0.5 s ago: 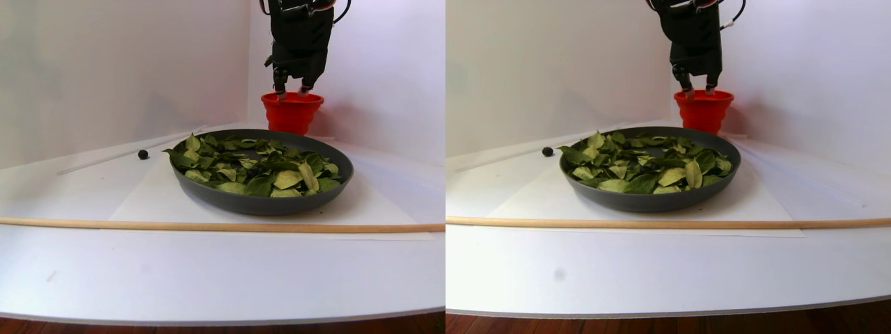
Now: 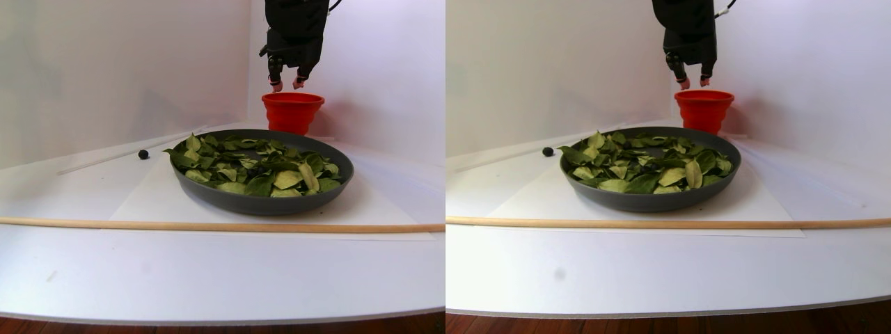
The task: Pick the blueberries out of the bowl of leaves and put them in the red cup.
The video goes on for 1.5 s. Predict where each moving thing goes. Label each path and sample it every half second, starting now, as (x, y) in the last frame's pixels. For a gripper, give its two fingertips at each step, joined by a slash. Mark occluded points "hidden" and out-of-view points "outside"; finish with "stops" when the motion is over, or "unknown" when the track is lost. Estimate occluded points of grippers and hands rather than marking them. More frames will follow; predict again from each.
black robot gripper: (276, 92)/(297, 89) (266, 95)/(287, 93) (252, 98)/(273, 97) (238, 111)/(260, 110)

